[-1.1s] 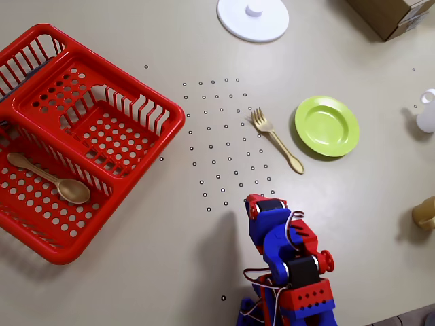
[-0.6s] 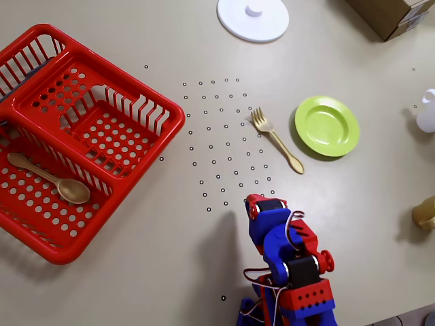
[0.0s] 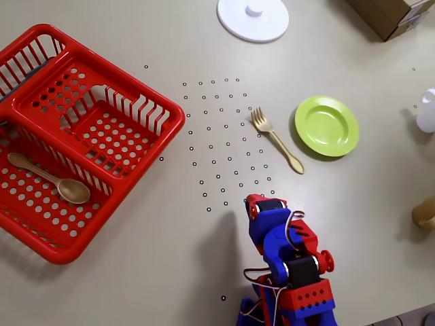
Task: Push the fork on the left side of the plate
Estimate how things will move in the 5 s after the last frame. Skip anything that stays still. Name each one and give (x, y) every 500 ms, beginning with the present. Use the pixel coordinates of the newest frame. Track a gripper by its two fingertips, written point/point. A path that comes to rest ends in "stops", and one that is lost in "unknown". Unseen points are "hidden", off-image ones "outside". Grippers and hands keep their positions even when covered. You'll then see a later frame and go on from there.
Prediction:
gold fork: (276, 139) (276, 139) (276, 139) (276, 139) hidden hidden hidden (278, 139) (283, 138) (288, 137) (290, 137)
red and blue gripper: (249, 200)/(250, 206) (249, 200)/(250, 206) (245, 203)/(246, 208) (245, 178)/(247, 182) (248, 152)/(251, 156) (251, 139)/(254, 143) (253, 133)/(256, 137) (256, 129)/(259, 133) (264, 127)/(266, 131) (272, 125)/(274, 129) (272, 121)/(274, 125)

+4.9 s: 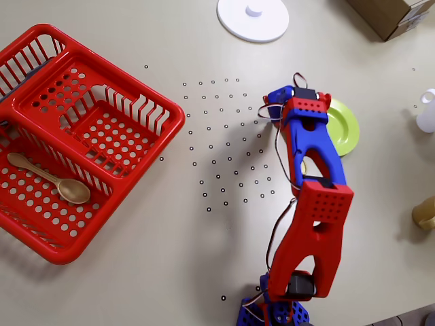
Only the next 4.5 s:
red and blue gripper: (275, 124)/(277, 127) (261, 112)/(263, 116) (268, 125)/(270, 130) (262, 153)/(263, 159) (251, 162)/(251, 167) (249, 180)/(249, 186) (249, 194)/(251, 199) (250, 197)/(251, 203) stops

